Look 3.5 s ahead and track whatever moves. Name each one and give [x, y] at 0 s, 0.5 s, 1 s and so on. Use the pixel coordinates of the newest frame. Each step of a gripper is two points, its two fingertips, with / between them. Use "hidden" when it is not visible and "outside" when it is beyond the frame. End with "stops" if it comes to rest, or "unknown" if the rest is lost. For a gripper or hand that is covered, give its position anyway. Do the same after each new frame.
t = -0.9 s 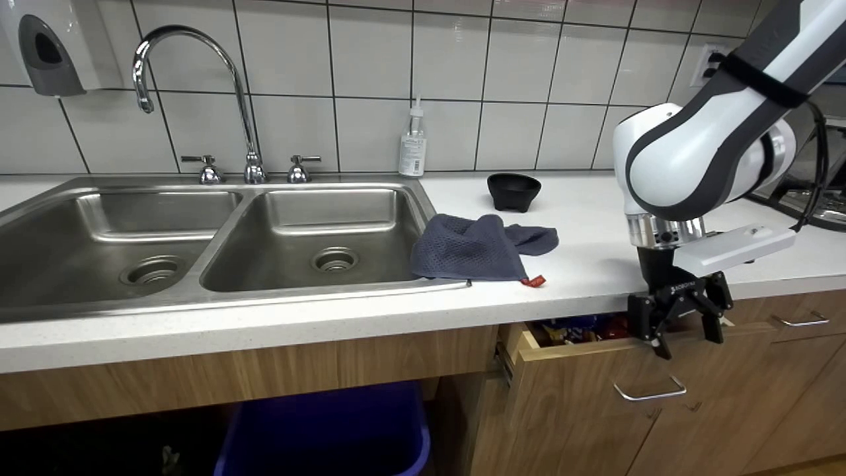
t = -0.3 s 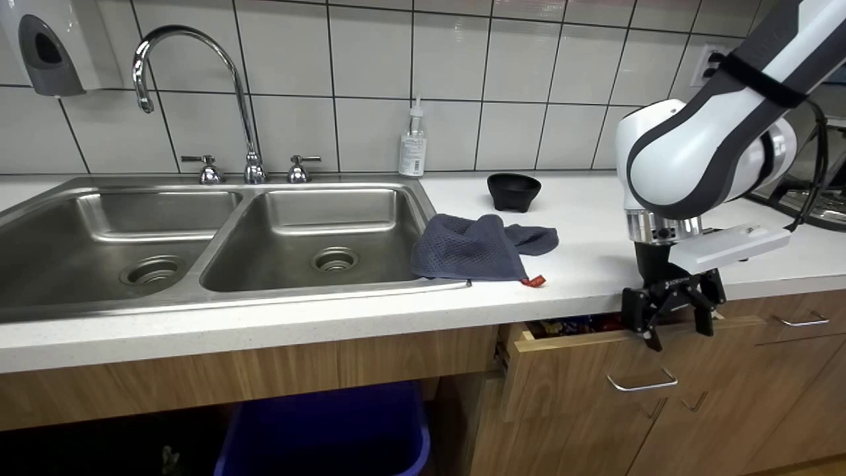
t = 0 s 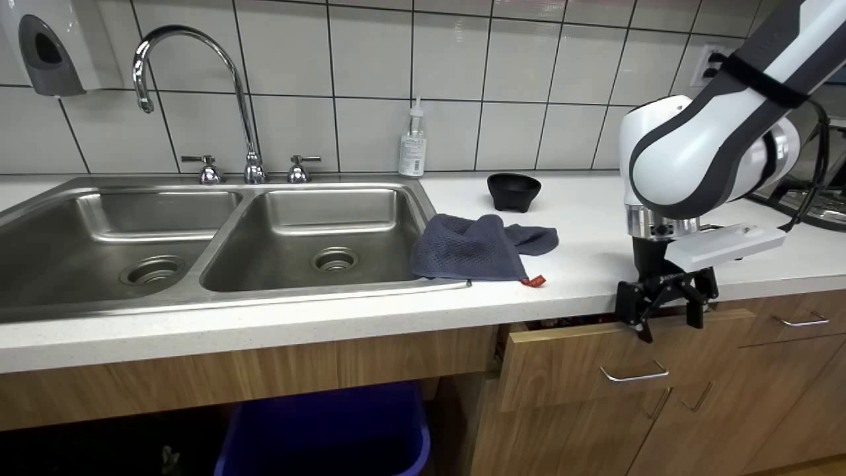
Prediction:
gripper: [691, 328]/[647, 346] [685, 326]/[641, 342] [685, 328]/[641, 343] [687, 331]/[640, 344] [695, 331]/[645, 341] [708, 323]/[656, 333] [710, 309]/[657, 318] [704, 291]/[651, 297]

